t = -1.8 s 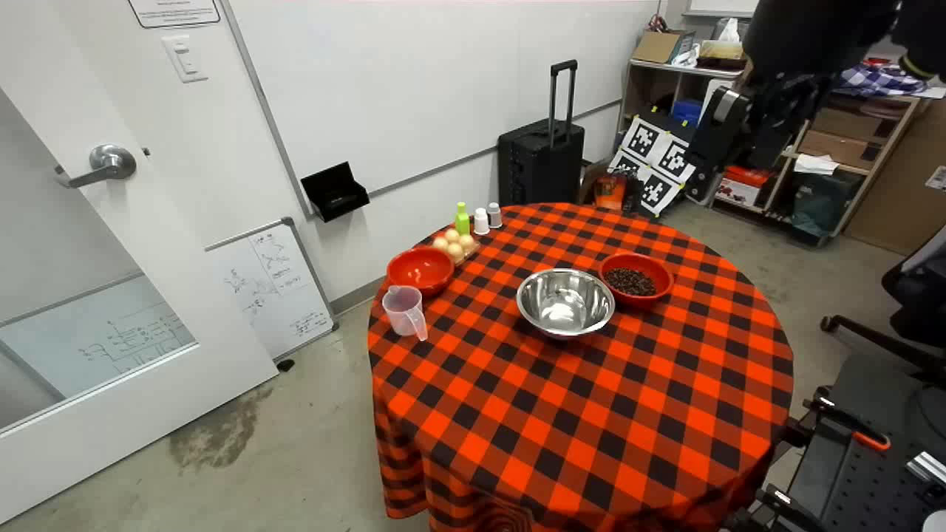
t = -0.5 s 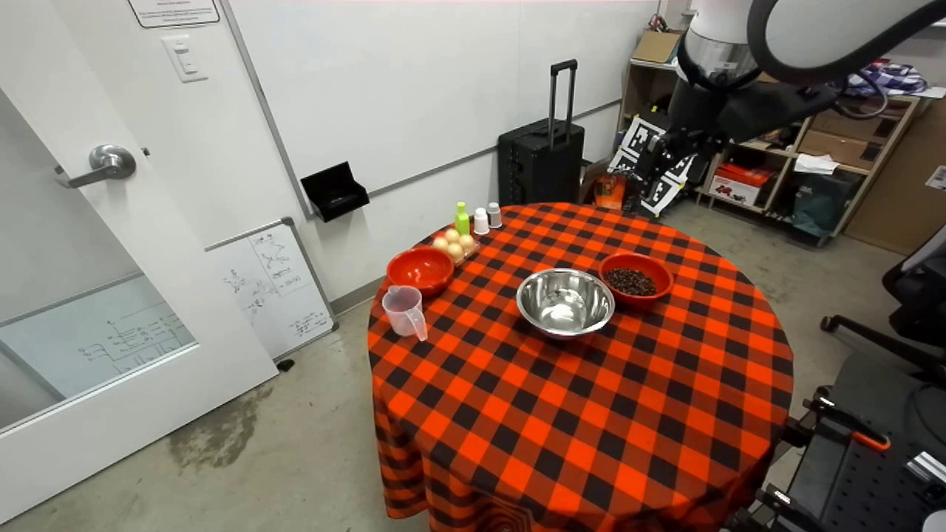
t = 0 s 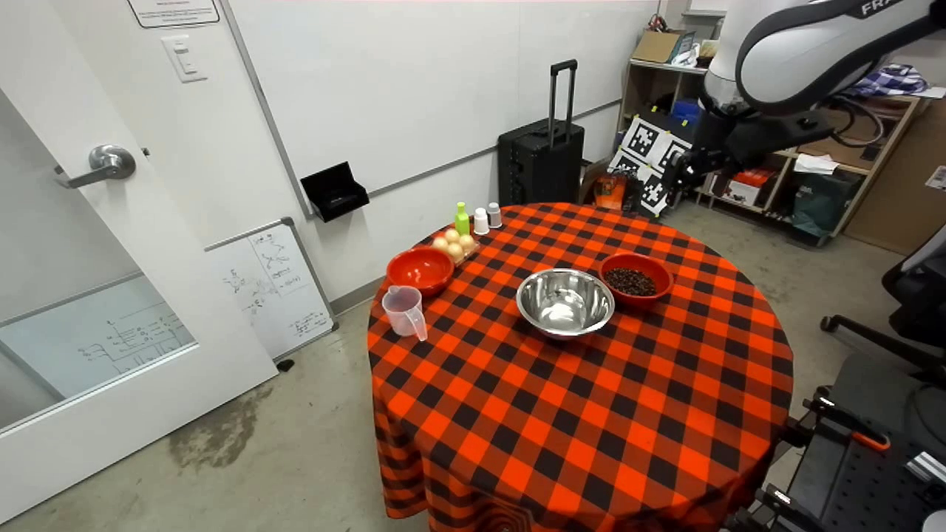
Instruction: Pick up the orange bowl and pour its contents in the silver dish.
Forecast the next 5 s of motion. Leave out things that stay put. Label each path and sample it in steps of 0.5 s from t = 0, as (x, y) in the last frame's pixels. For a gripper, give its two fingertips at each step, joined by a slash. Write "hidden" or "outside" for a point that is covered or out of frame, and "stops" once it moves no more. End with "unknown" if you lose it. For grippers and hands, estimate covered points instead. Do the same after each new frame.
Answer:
orange bowl: (636, 279) (636, 279) (636, 279) (636, 279) (636, 279) (636, 279) (634, 280) (628, 282) (619, 283) stops
dark coffee beans: (630, 282) (630, 282) (630, 282) (630, 282) (630, 282) (630, 282) (628, 283) (622, 284) (613, 285) stops
gripper: (715, 193)/(672, 205) (709, 226)/(668, 234) (693, 253)/(655, 262) (680, 253)/(644, 263) (670, 254)/(639, 267) (668, 262)/(638, 276) (662, 275)/(632, 285) (656, 278)/(623, 280) (638, 286)/(605, 284) (650, 294)/(616, 293) (675, 298)/(640, 294)

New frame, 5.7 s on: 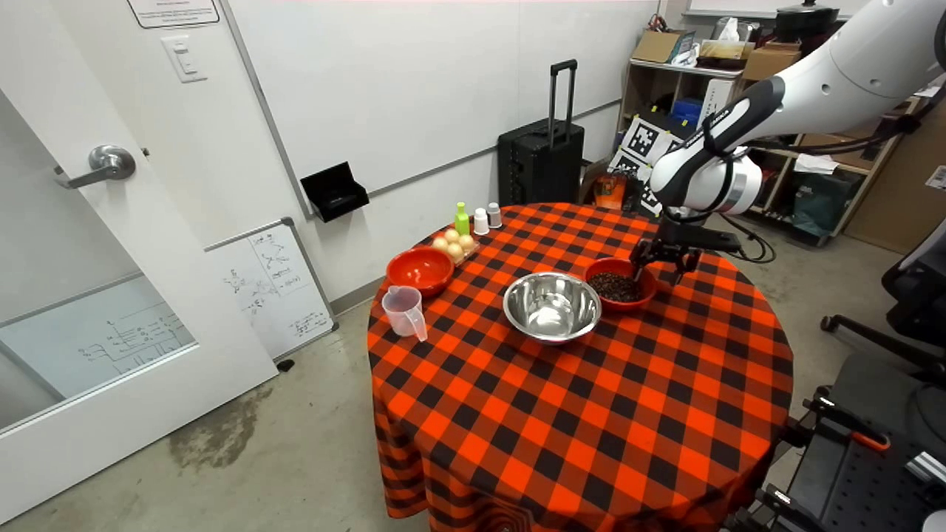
orange bowl: (621, 285) (621, 285) (621, 285) (622, 285) (622, 285) (624, 284) (627, 282) (618, 281) (604, 278) (594, 266) (593, 247)
dark coffee beans: (615, 288) (615, 288) (616, 288) (617, 287) (618, 287) (619, 285) (621, 284) (613, 284) (600, 281) (592, 270) (591, 252)
gripper: (672, 285)/(638, 281) (670, 276)/(635, 272) (674, 272)/(639, 272) (672, 272)/(637, 275) (679, 272)/(644, 278) (679, 278)/(645, 285) (669, 284)/(642, 290) (651, 288)/(643, 289) (630, 286)/(626, 285) (624, 273)/(621, 272) (622, 251)/(620, 251)

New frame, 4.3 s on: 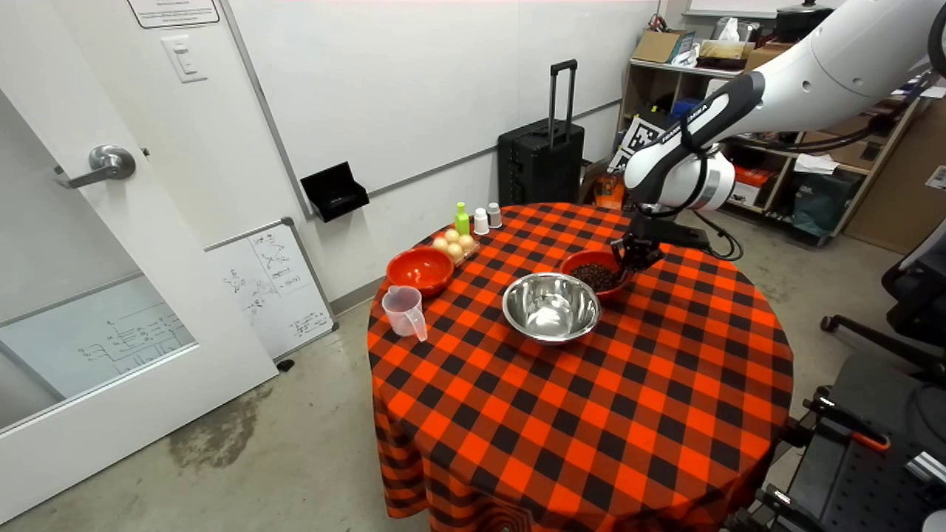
orange bowl: (596, 275) (593, 256) (593, 236) (576, 218) (563, 222) (550, 228) (542, 236) (545, 242) (551, 241) (554, 237) (557, 232)
dark coffee beans: (593, 278) (591, 261) (590, 242) (573, 226) (561, 232) (549, 239) (543, 248) (544, 263) (548, 289) (548, 313) (548, 319)
gripper: (625, 281)/(622, 281) (623, 261)/(621, 261) (621, 239)/(619, 239) (603, 214)/(601, 214) (571, 211)/(569, 212) (569, 206)/(567, 208) (559, 214)/(557, 216) (563, 211)/(562, 214) (565, 206)/(563, 209) (571, 198)/(570, 202) (572, 186)/(571, 190)

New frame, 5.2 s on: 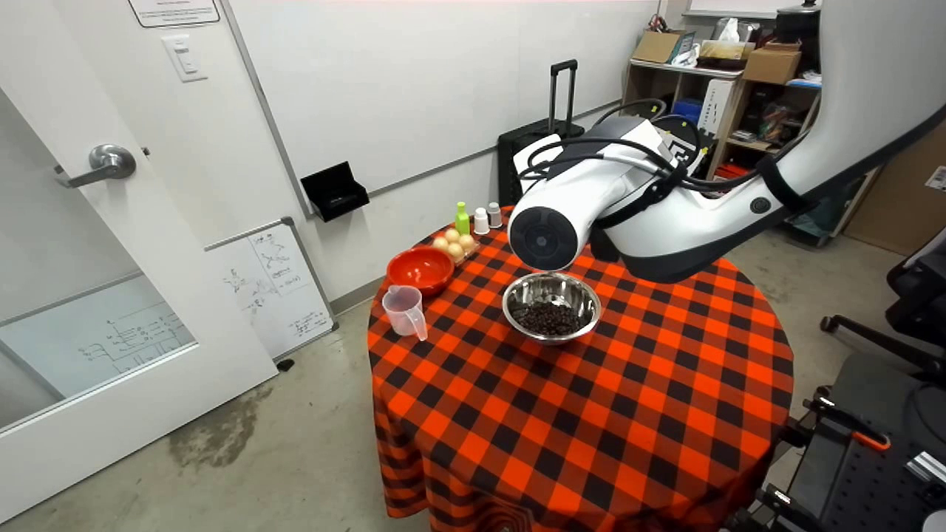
orange bowl: (557, 231) (560, 233) (579, 242) (597, 248) (613, 257) (611, 266) (624, 267) (634, 276) (640, 284) (640, 289) (645, 292)
gripper: (572, 178)/(571, 181) (576, 169)/(575, 172) (594, 204)/(593, 208) (616, 221)/(614, 223) (642, 243)/(639, 244) (645, 267)/(642, 267) (655, 279)/(652, 278) (666, 287)/(664, 286) (675, 299)/(669, 297) (680, 299)/(653, 291) (683, 274)/(647, 279)

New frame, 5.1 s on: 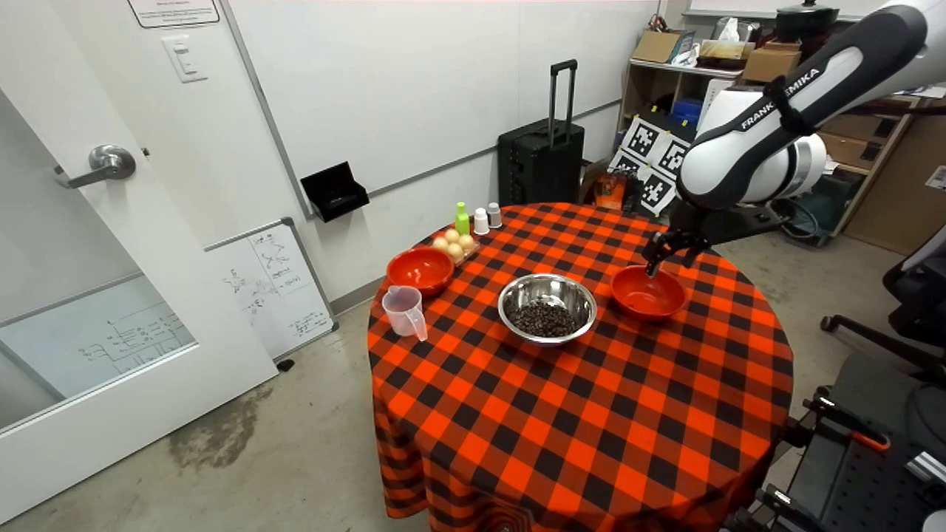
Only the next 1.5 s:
gripper: (685, 266)/(651, 276) (669, 228)/(640, 243) (686, 202)/(665, 220) (731, 168)/(714, 188)

